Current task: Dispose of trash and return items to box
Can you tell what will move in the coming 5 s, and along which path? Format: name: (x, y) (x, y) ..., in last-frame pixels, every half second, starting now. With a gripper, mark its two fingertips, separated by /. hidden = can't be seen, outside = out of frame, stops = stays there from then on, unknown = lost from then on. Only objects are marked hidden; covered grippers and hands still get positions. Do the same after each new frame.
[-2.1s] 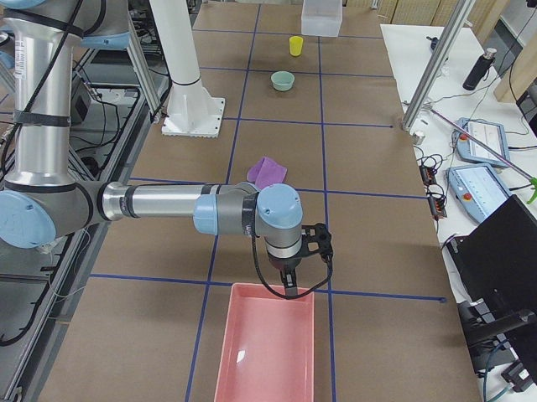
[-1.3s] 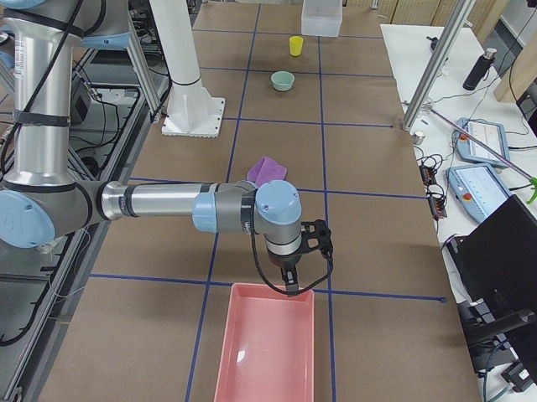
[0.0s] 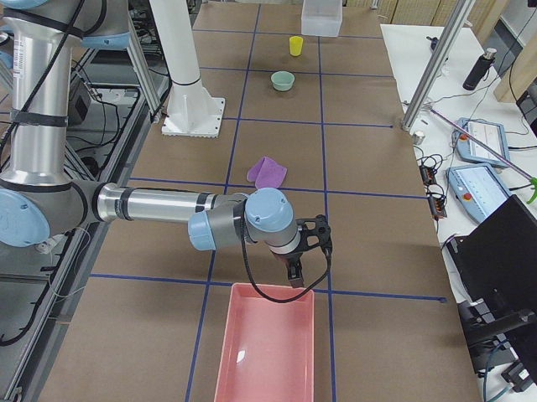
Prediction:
yellow cup: (296, 46) (296, 46) (296, 46) (296, 46) (296, 46) (296, 45) (297, 42) (310, 24) (324, 3) (328, 2) (325, 6)
left gripper: (298, 287)/(297, 283) (302, 275)/(302, 271) (305, 266)/(305, 262) stops

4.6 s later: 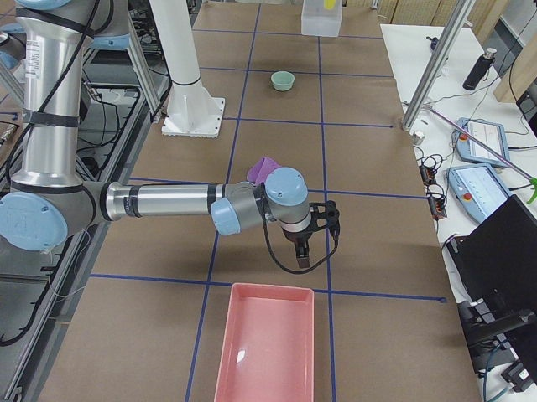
yellow cup: (329, 2) (324, 7) (320, 12) (315, 17) stops
mint green bowl: (283, 80) (283, 80) (283, 80) (283, 80) (283, 80) (283, 80) (283, 80) (283, 80) (282, 81) (281, 83) (293, 61)
right gripper: outside outside outside (316, 13)/(316, 11) (317, 15)/(317, 12) (317, 17)/(317, 14) (311, 30)/(311, 26) (295, 55)/(295, 52) (286, 71)/(286, 68) (283, 78)/(283, 75) (294, 58)/(294, 55)

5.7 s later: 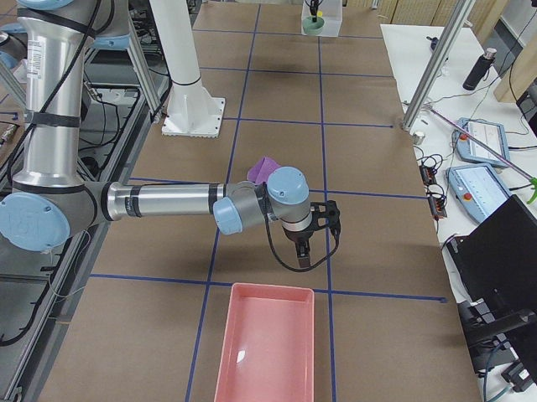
mint green bowl: (313, 25) (320, 16) (326, 6) (330, 6) (330, 14) (331, 23) stops
left gripper: (305, 267)/(305, 263) (305, 266)/(305, 262) (306, 264)/(306, 260) (306, 264)/(306, 259) (306, 263)/(306, 259) (306, 263)/(306, 259) (306, 241)/(305, 237) (305, 218)/(304, 215) (299, 189)/(298, 186) (289, 165)/(285, 162) (278, 159)/(273, 156)
right gripper: (315, 22)/(315, 19) outside outside outside outside (332, 16)/(332, 13) outside outside outside outside outside

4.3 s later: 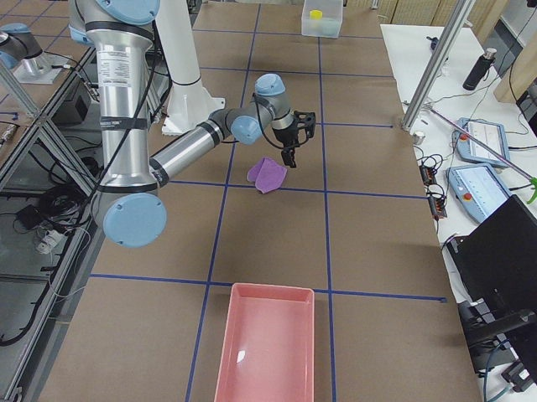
purple cloth: (267, 174) (267, 174) (267, 174) (267, 174) (267, 174) (269, 173) (276, 170) (284, 167) (277, 215) (267, 277) (260, 325)
left gripper: (293, 168)/(290, 165) (282, 161)/(277, 158) (272, 155)/(265, 151) (268, 158)/(260, 154) (267, 161)/(261, 158) (270, 160)/(268, 158) (278, 156)/(276, 154) (287, 152)/(285, 150) (283, 207)/(281, 204) (275, 279)/(274, 275) (272, 330)/(271, 326)

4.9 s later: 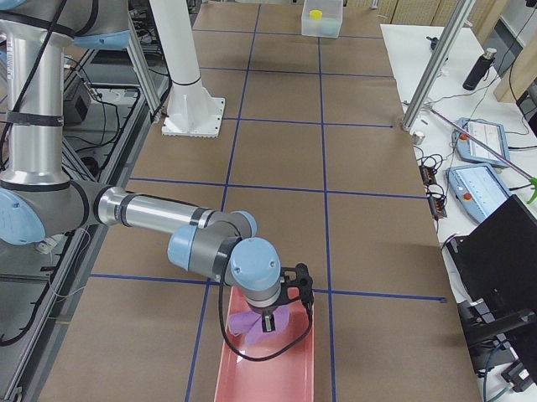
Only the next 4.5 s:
purple cloth: (259, 323) (262, 330) (265, 337) stops
left gripper: (269, 332)/(268, 327) (278, 325)/(278, 320) (287, 318)/(287, 313) (288, 311)/(288, 306) (282, 304)/(282, 300) (279, 298)/(279, 294) (282, 294)/(282, 290) (286, 291)/(286, 286) (287, 288)/(287, 284) (287, 286)/(287, 282)

